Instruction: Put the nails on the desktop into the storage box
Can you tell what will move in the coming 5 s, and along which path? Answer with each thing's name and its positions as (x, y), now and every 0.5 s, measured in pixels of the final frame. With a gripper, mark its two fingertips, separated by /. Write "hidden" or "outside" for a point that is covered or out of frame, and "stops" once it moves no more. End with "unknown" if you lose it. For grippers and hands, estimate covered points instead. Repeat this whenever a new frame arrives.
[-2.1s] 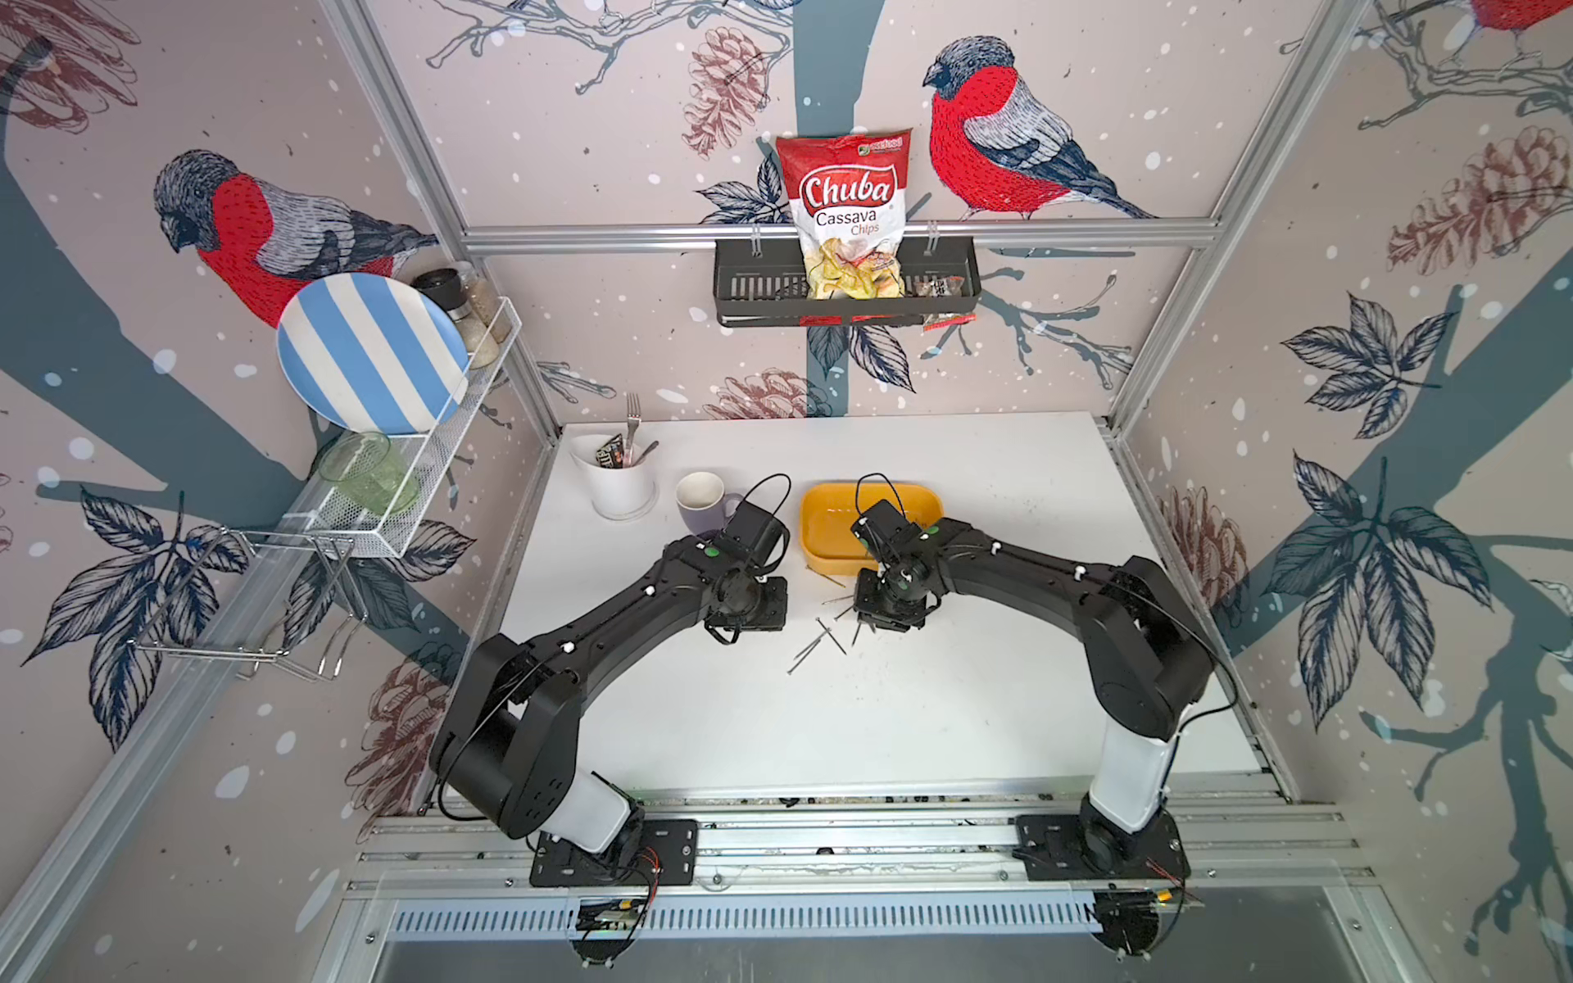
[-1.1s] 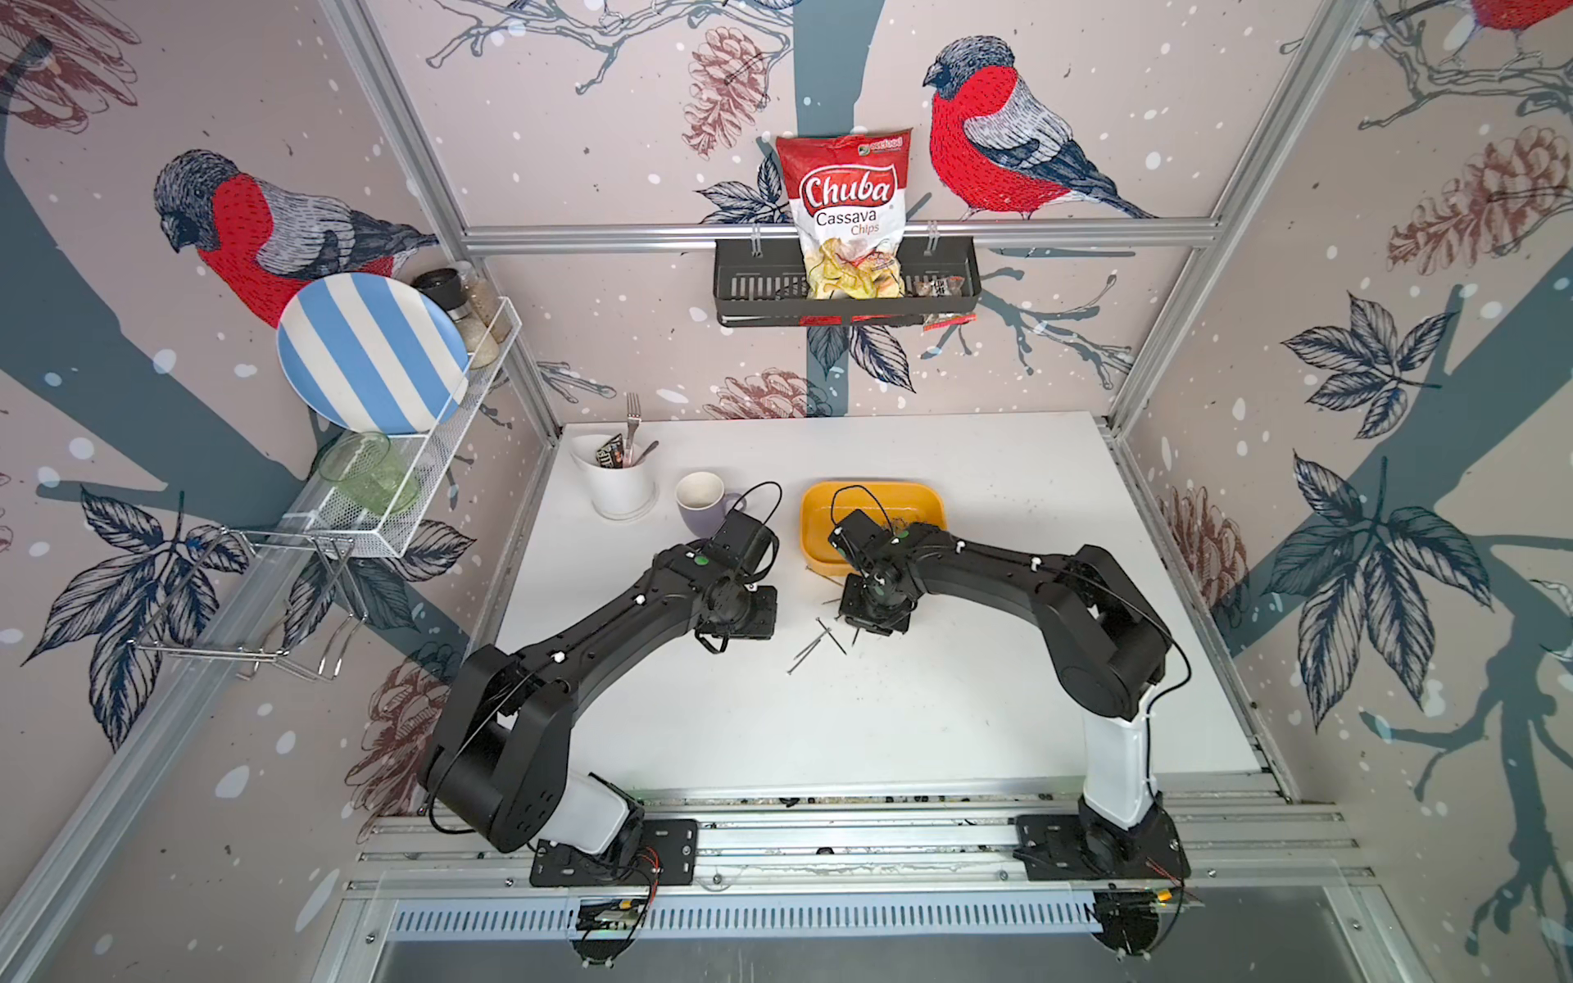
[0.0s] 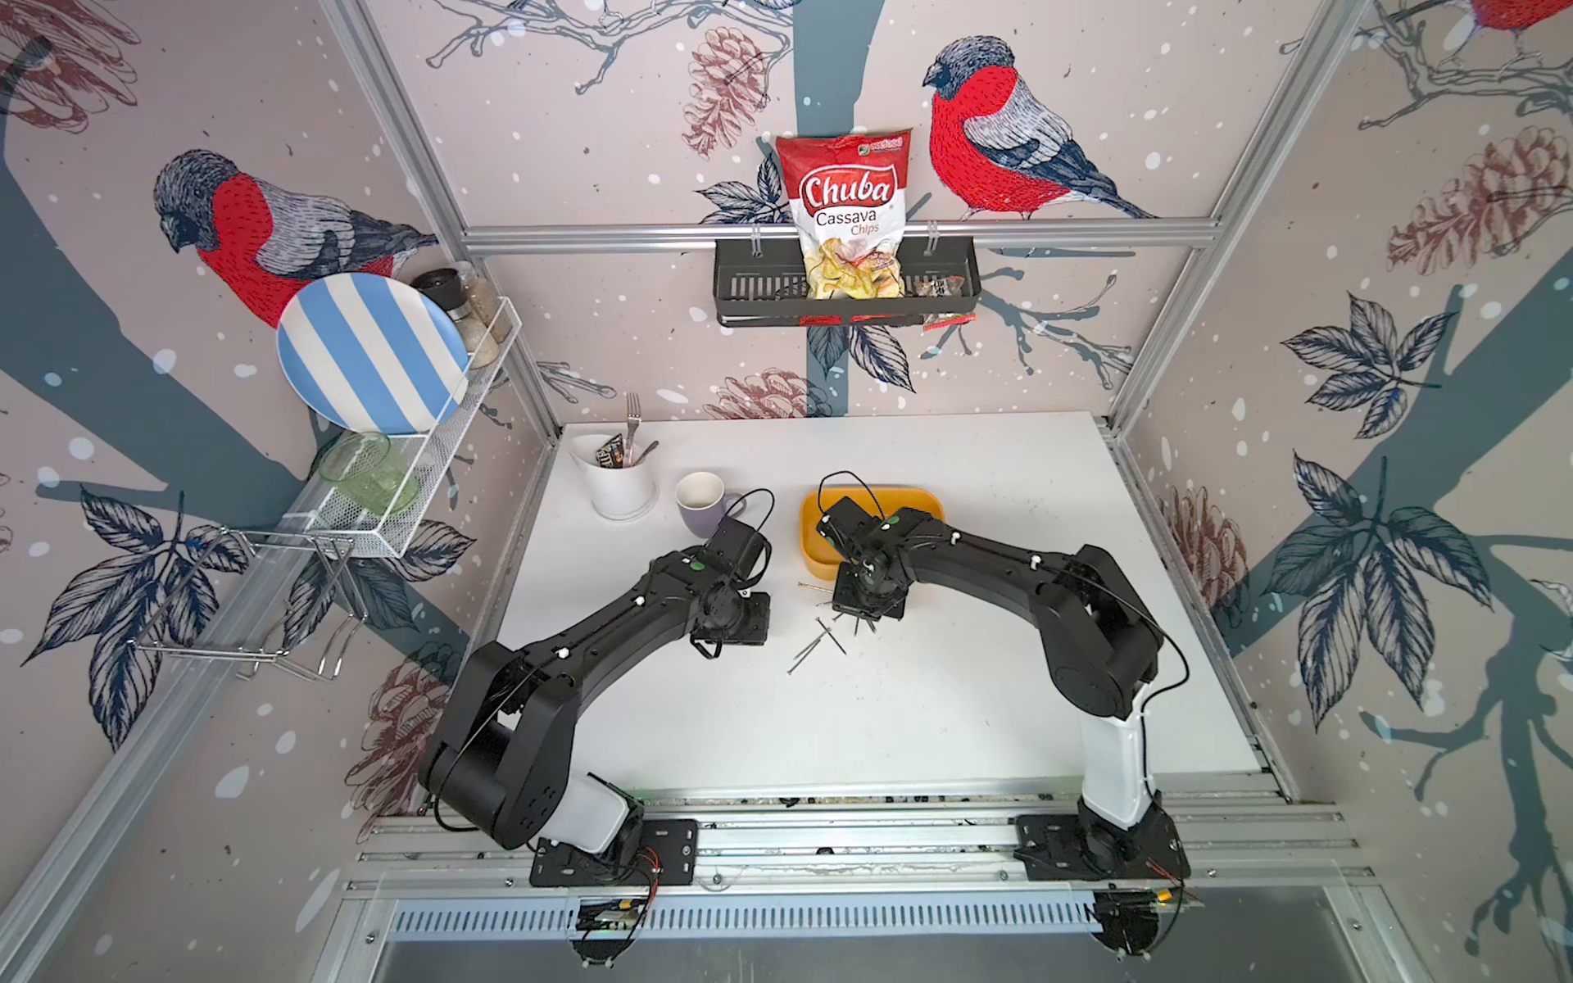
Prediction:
thin steel nail: (858, 617) hidden (895, 543) (895, 544) (895, 546) (895, 546) (895, 546) hidden hidden hidden (895, 546)
left gripper: (762, 641)/(764, 624) (772, 617)/(774, 602) (779, 592)/(782, 578) (783, 598)/(786, 583) (786, 609)/(790, 595) (786, 646)/(792, 632) (788, 676)/(795, 662) (793, 678)/(801, 665) (799, 681)/(806, 668) (814, 681)/(821, 668) (826, 686)/(831, 678)
right gripper: (850, 614)/(860, 617) (845, 587)/(855, 590) (882, 533)/(892, 536) (882, 533)/(898, 536) (883, 533)/(901, 537) (885, 533)/(899, 545) (887, 534)/(897, 551) stops

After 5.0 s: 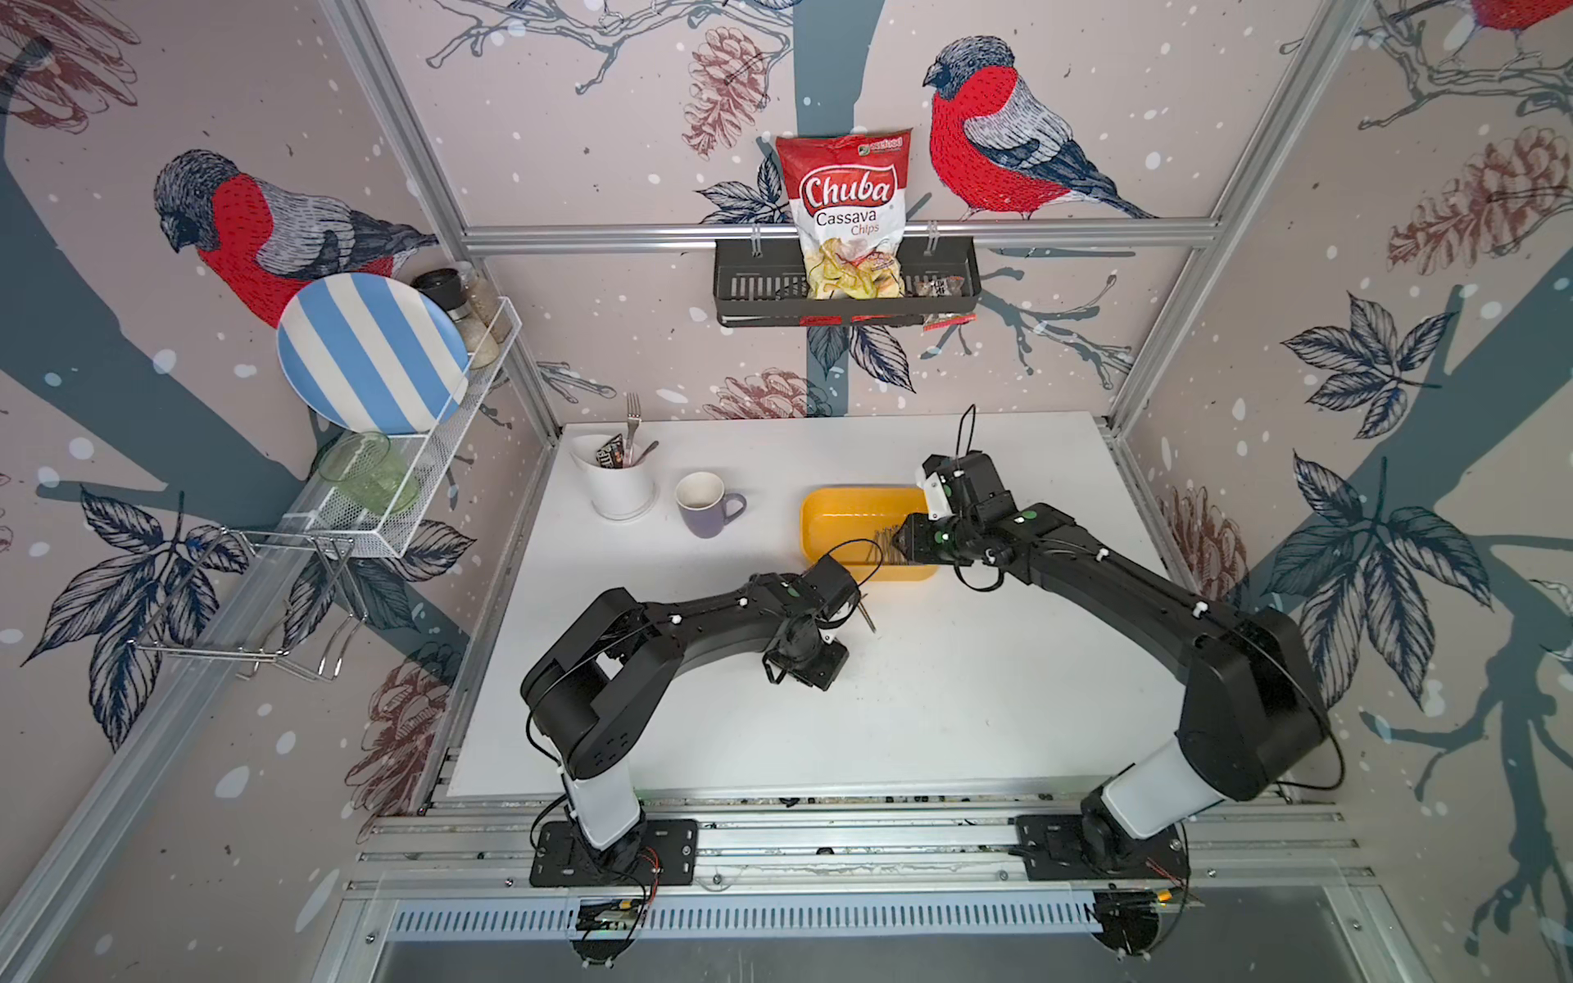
thin steel nail: hidden hidden (811, 644) (809, 666) (806, 676) (806, 676) (806, 676) (806, 676) (806, 676) (806, 676) hidden
dark steel nail: hidden hidden (833, 634) (813, 673) (789, 702) (772, 708) stops
left gripper: (826, 686)/(831, 678) (834, 652)/(839, 645) (843, 619)/(848, 612) (872, 554)/(875, 546) (840, 565)/(844, 550) (768, 631)/(769, 612) (761, 662)/(757, 639) (745, 661)/(740, 636) (727, 651)/(720, 626) stops
right gripper: (895, 538)/(904, 558) (903, 533)/(914, 553) (912, 528)/(924, 548) (928, 528)/(941, 548) (892, 556)/(907, 576) (822, 619)/(837, 636) (813, 668)/(832, 686) (800, 680)/(819, 697) (789, 673)/(809, 690) stops

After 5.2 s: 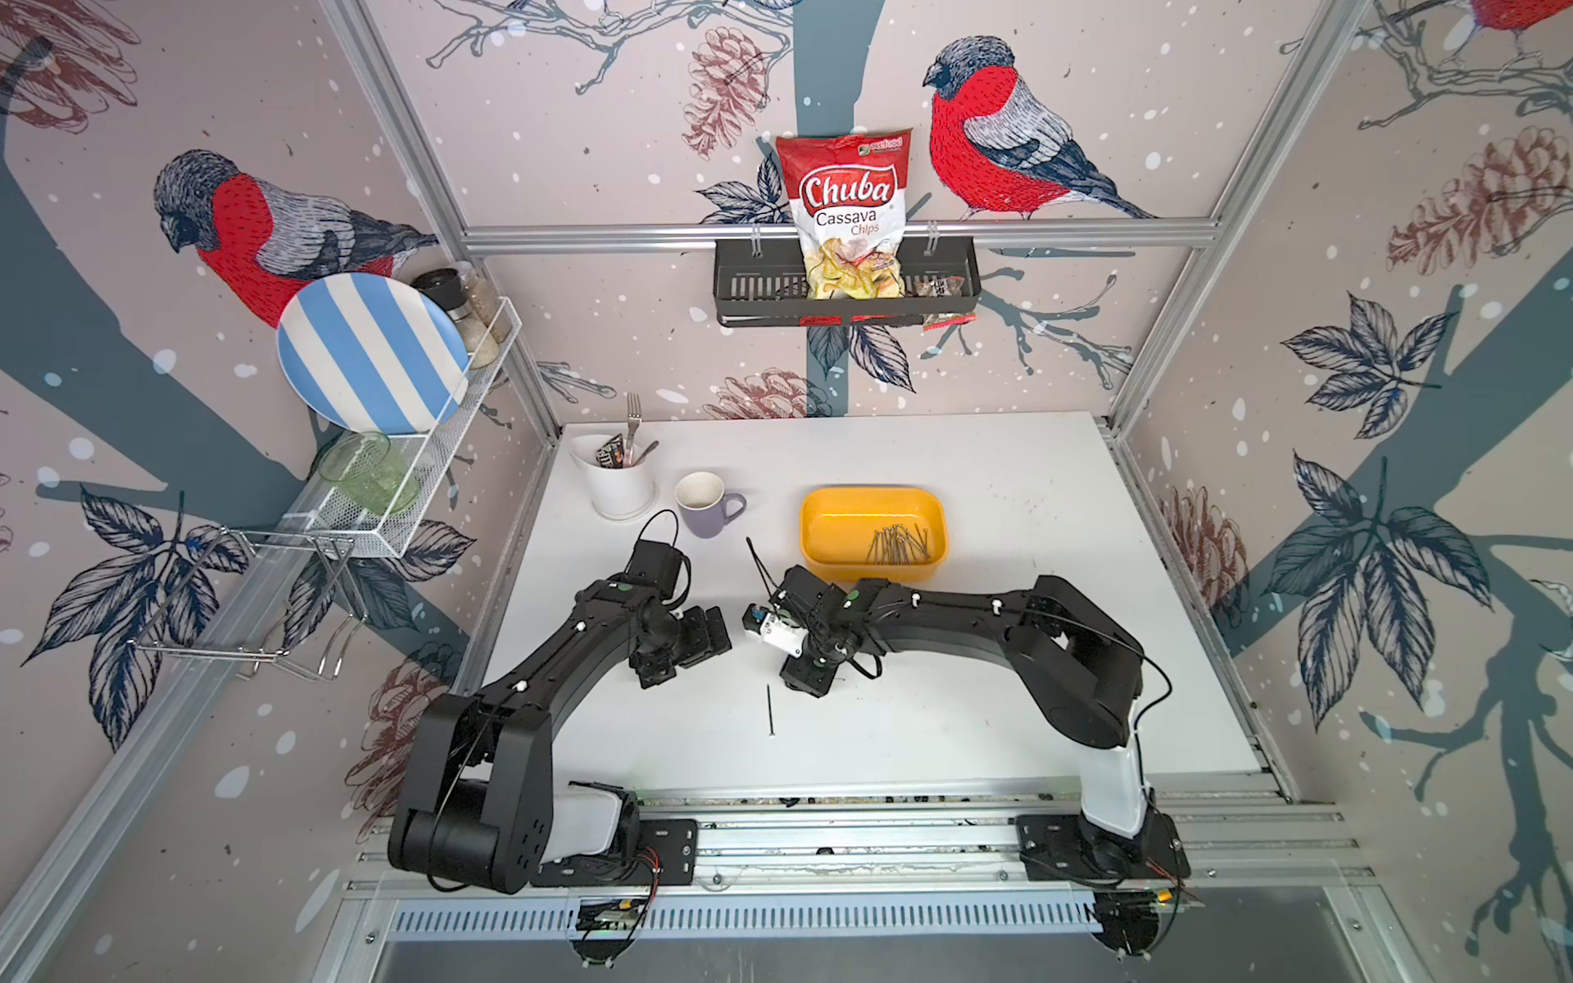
left gripper: (728, 646)/(720, 622) (729, 648)/(722, 623) (731, 650)/(724, 626) (734, 646)/(727, 621) (737, 636)/(729, 611) (742, 629)/(735, 605) (762, 641)/(757, 617) (777, 678)/(774, 654) (772, 713)/(786, 708) (772, 727)/(791, 726) (774, 732)/(788, 732)
right gripper: (784, 676)/(801, 691) (787, 680)/(801, 692) (795, 681)/(806, 689) (809, 657)/(818, 664) (827, 617)/(835, 625) (873, 526)/(880, 531) (892, 531)/(907, 536) (895, 523)/(912, 531) (890, 528)/(907, 538) (892, 539)/(907, 550) (888, 540)/(903, 552)

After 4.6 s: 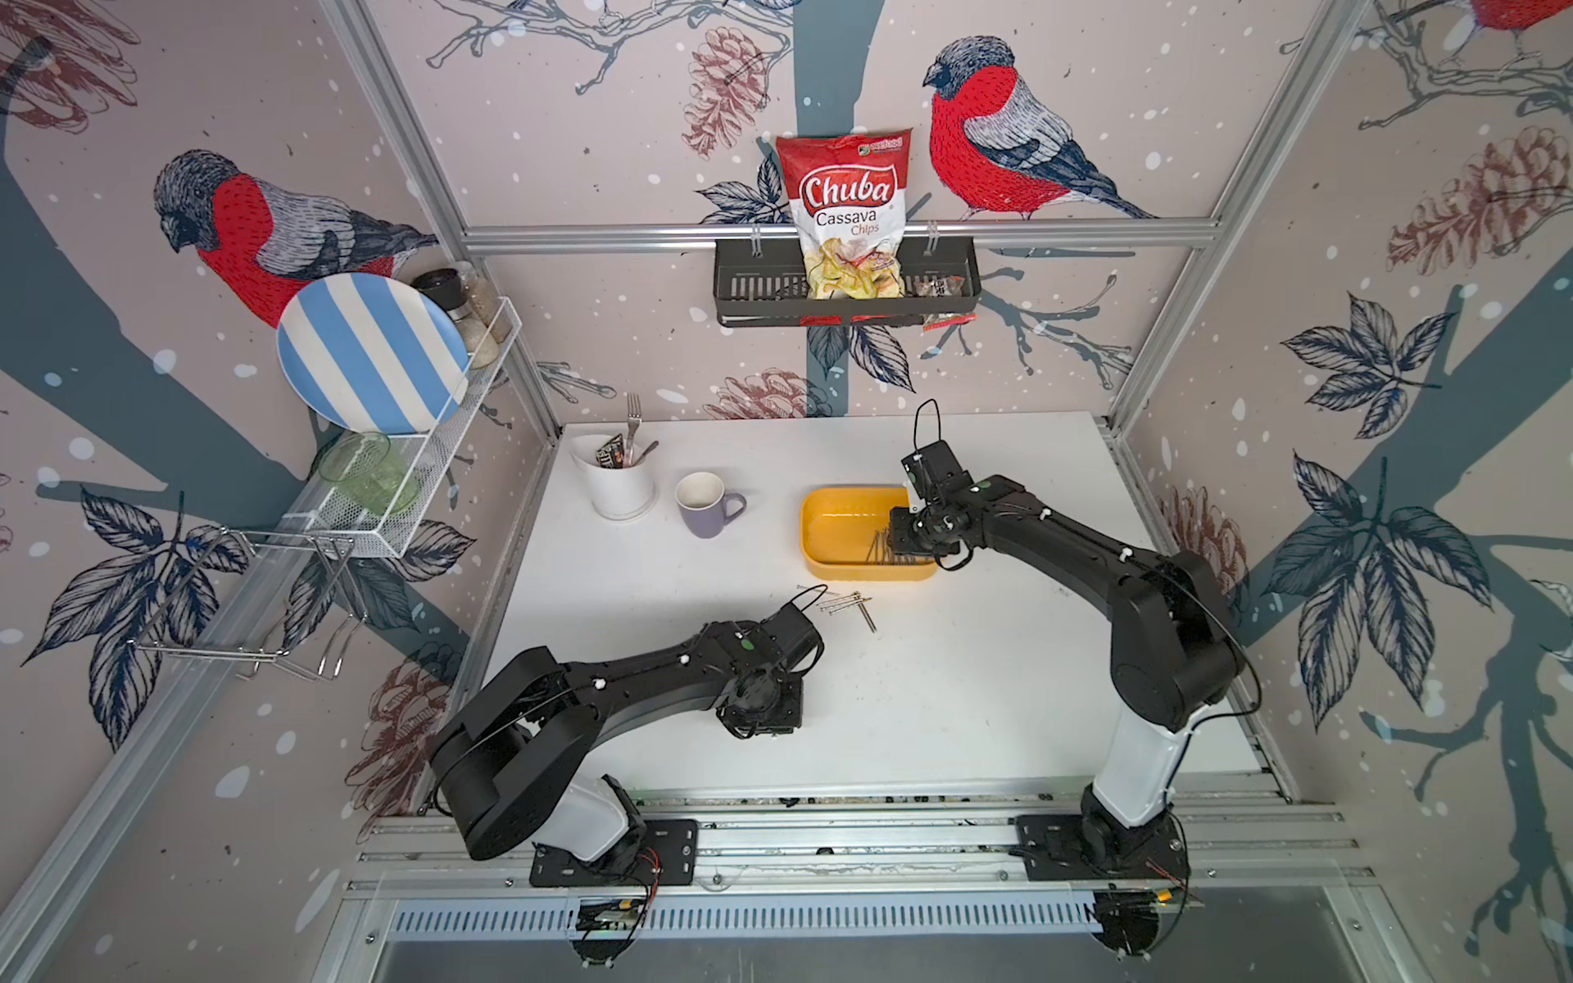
left gripper: (772, 730)/(791, 730) (774, 732)/(787, 732) (776, 732)/(784, 732) (783, 706)/(790, 706) (794, 661)/(801, 661) (829, 614)/(835, 612) (864, 567)/(869, 563) (885, 538)/(891, 532) (887, 536)/(895, 530) (864, 548)/(872, 539) (804, 580)/(808, 566)
right gripper: (892, 541)/(907, 553) (887, 539)/(902, 551) (885, 537)/(900, 549) (890, 532)/(904, 546) (900, 526)/(912, 543) (913, 527)/(925, 546) (926, 528)/(938, 549) (931, 530)/(943, 552) (924, 534)/(936, 556) (898, 545)/(911, 566) (844, 567)/(860, 588)

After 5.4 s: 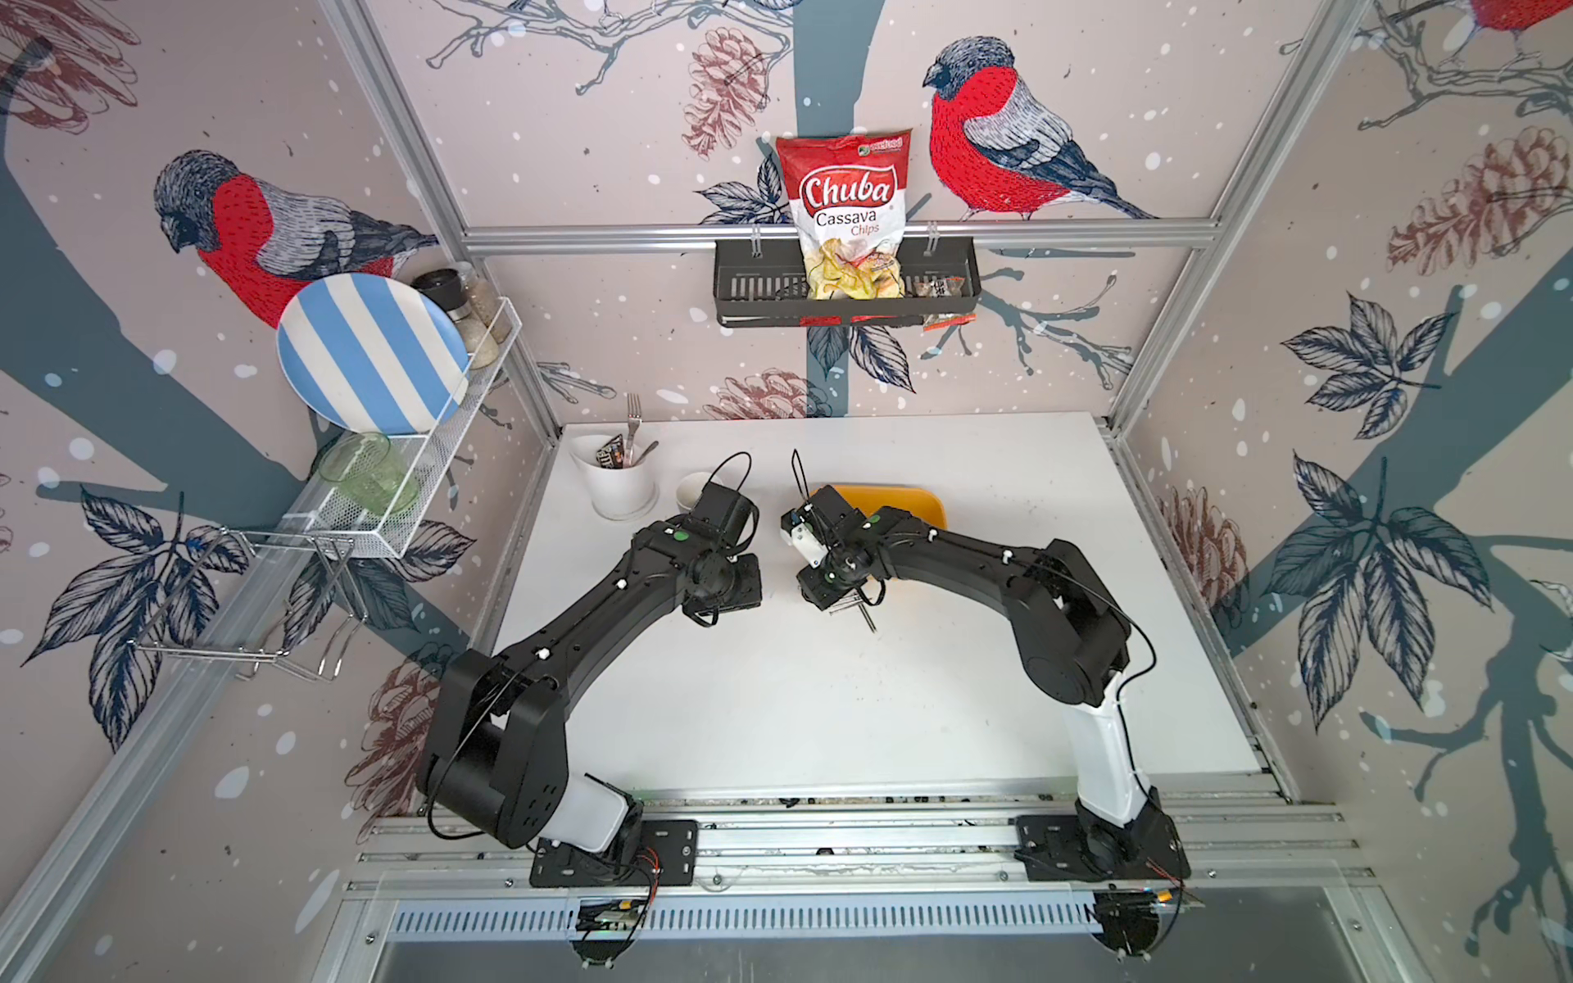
left gripper: (757, 605)/(757, 587) (758, 608)/(758, 591) (759, 609)/(759, 592) (756, 609)/(756, 592) (751, 612)/(751, 595) (752, 614)/(753, 598) (769, 607)/(774, 592) (787, 600)/(795, 587) (799, 605)/(810, 592) (800, 614)/(810, 604) (797, 614)/(803, 606)
right gripper: (801, 585)/(818, 605) (806, 582)/(823, 602) (798, 584)/(815, 603) (789, 588)/(808, 607) (776, 601)/(797, 621) (785, 594)/(806, 614) (818, 563)/(837, 584) (852, 531)/(868, 553) (881, 520)/(893, 542) stops

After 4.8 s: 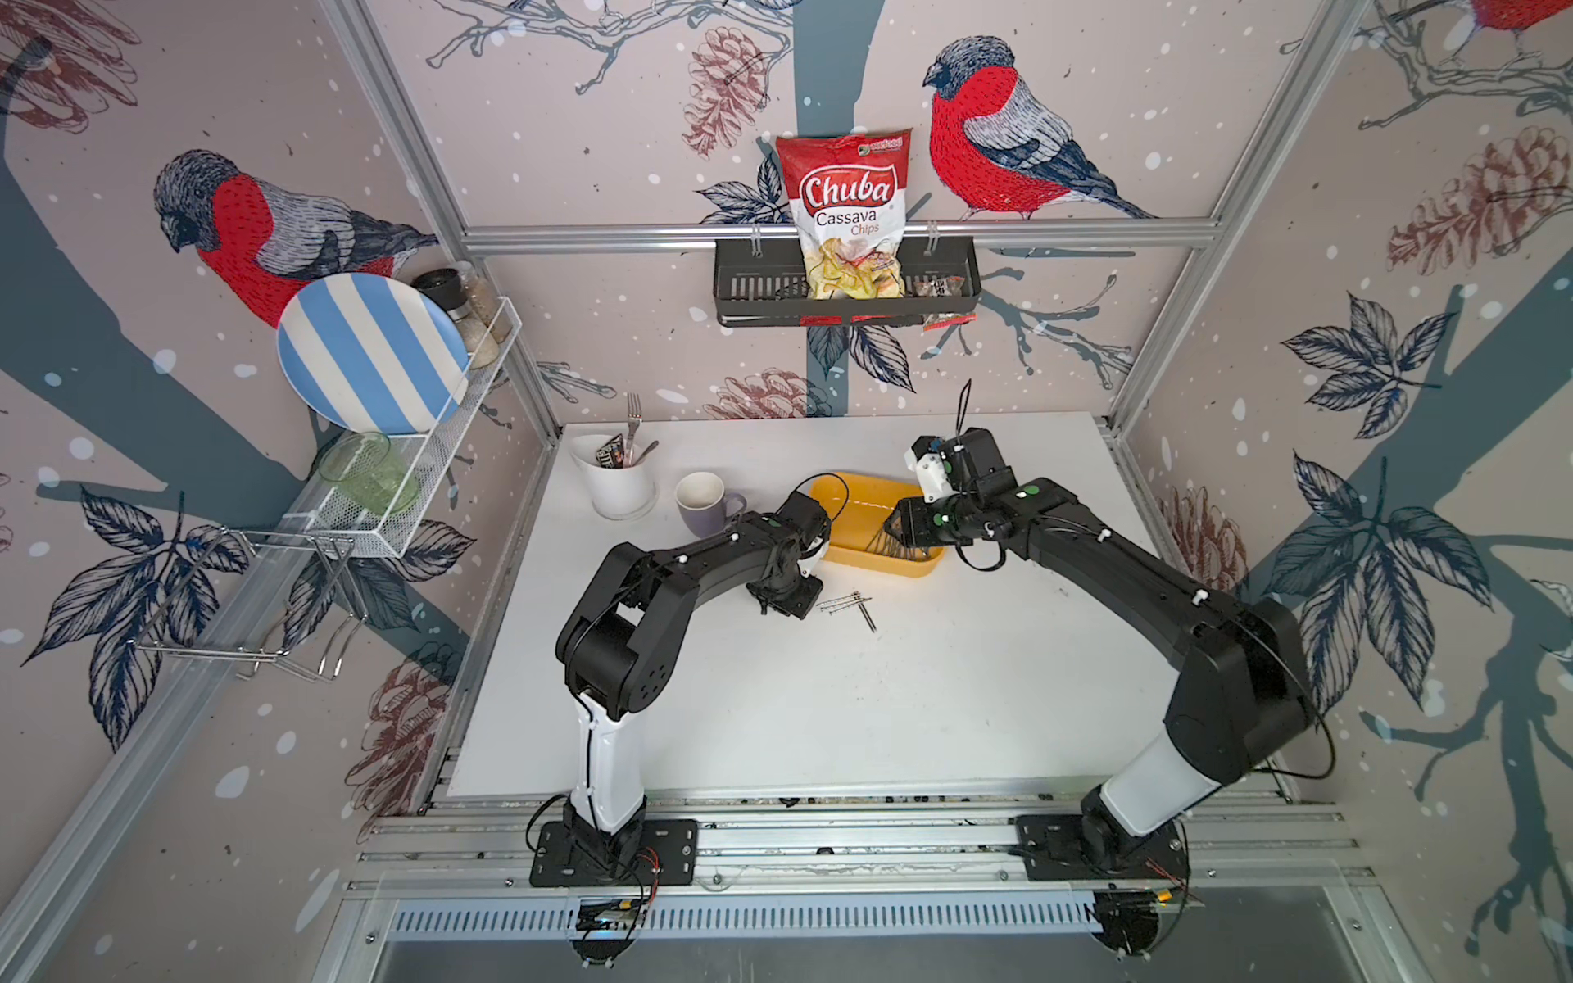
left gripper: (801, 617)/(809, 609) (789, 609)/(794, 601) (778, 600)/(780, 593) (805, 565)/(808, 557) (858, 530)/(861, 523) (892, 522)/(894, 514) (902, 537)/(905, 530) (909, 541)/(914, 532) (890, 551)/(896, 541) (842, 578)/(844, 565) (794, 605)/(791, 590)
right gripper: (885, 521)/(900, 543) (890, 497)/(906, 524) (894, 473)/(911, 505) (962, 450)/(962, 496) (1002, 461)/(995, 518) (996, 468)/(994, 524) (989, 473)/(989, 528) (984, 474)/(984, 527) (959, 496)/(961, 544) (909, 552)/(918, 588) (860, 607)/(875, 632)

